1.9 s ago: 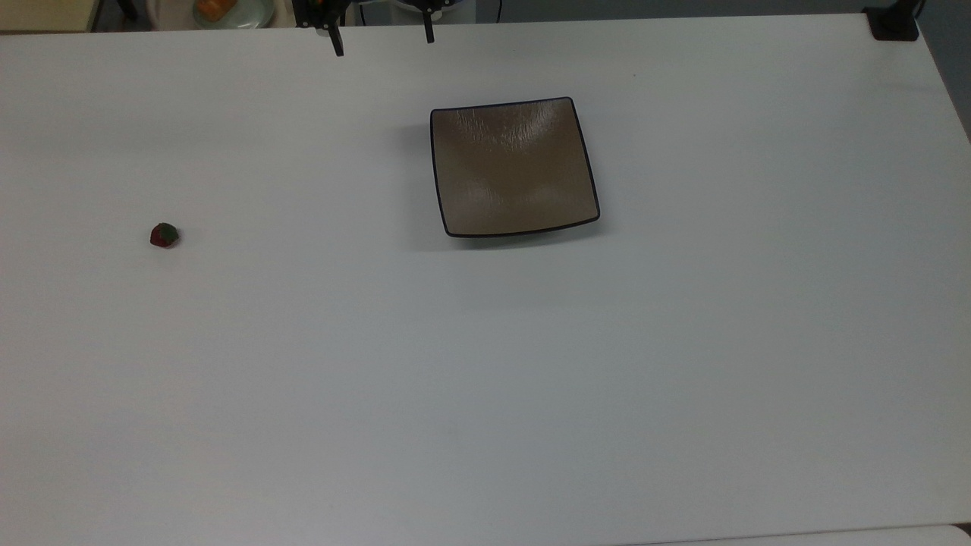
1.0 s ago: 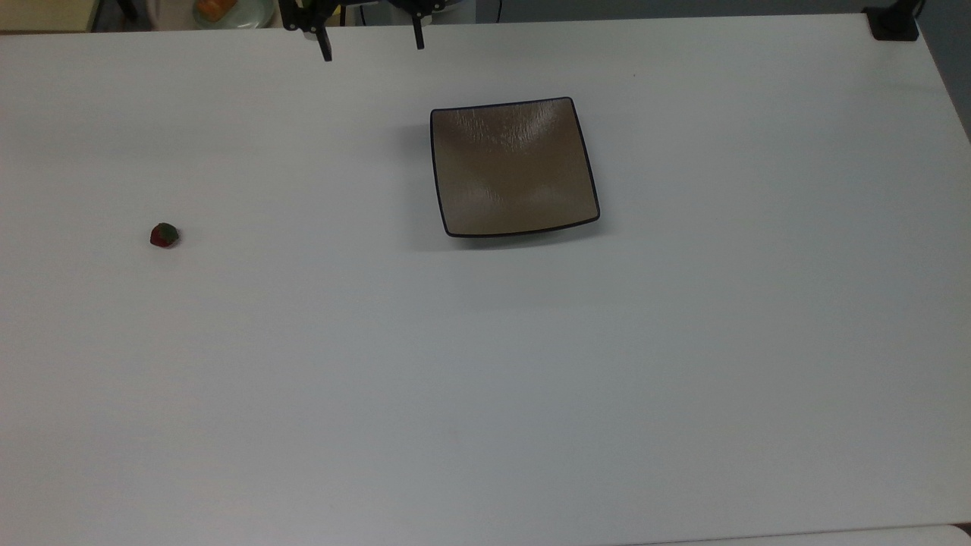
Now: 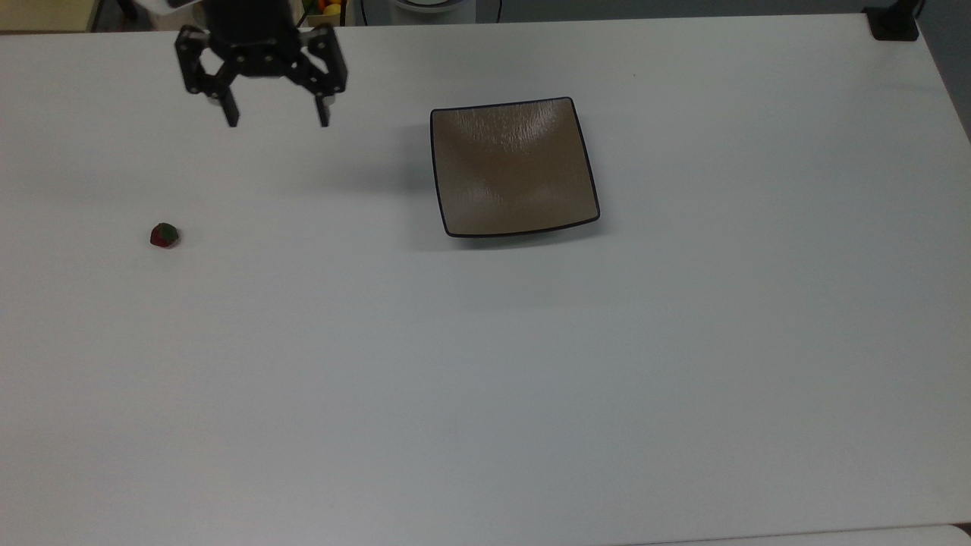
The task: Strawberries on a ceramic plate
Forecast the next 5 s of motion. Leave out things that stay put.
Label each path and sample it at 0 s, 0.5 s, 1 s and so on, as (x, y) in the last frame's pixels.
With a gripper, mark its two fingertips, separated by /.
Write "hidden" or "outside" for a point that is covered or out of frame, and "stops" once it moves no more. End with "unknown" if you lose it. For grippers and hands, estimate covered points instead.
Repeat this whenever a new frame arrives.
red strawberry: (164, 235) (164, 235) (164, 235) (164, 235) (164, 235) (164, 235) (161, 236) (152, 232) (144, 191) (173, 118) (256, 67)
gripper: (239, 120)/(321, 120) (179, 145)/(261, 145) (149, 194)/(228, 196) (129, 218)/(206, 220) (113, 234)/(186, 231) (124, 247)/(193, 243) (145, 251)/(171, 249) (142, 250)/(167, 248) (123, 211)/(150, 210) (158, 135)/(187, 133) (235, 64)/(265, 59)

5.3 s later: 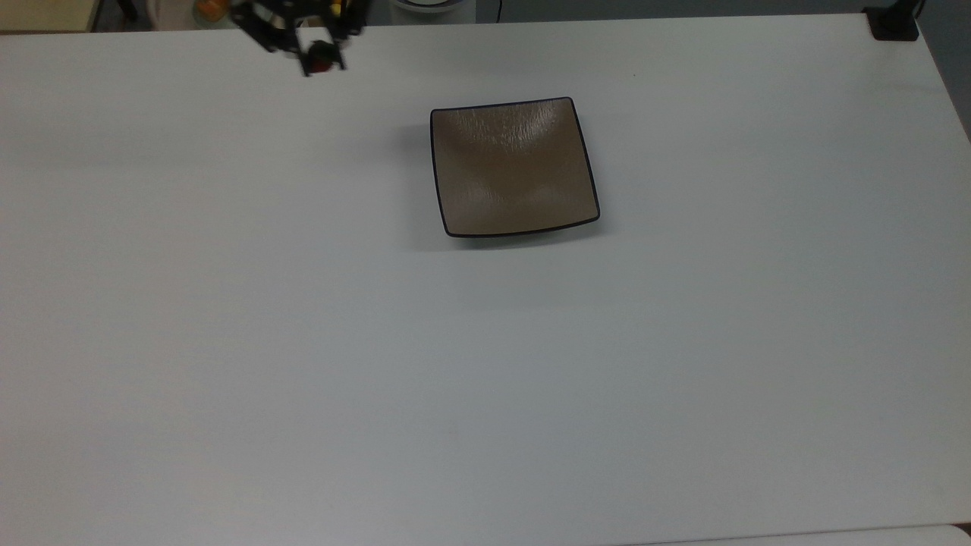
red strawberry: (320, 58) (415, 77) (469, 112) (488, 143) (500, 159) (497, 169) stops
gripper: (309, 71)/(338, 66) (406, 85)/(434, 79) (461, 130)/(486, 125) (475, 161)/(498, 157) (489, 178)/(512, 175) (484, 179)/(522, 175) (471, 171)/(538, 165) (393, 95)/(469, 99) (344, 52)/(424, 62) (344, 34)/(427, 35) (338, 38)/(420, 30)

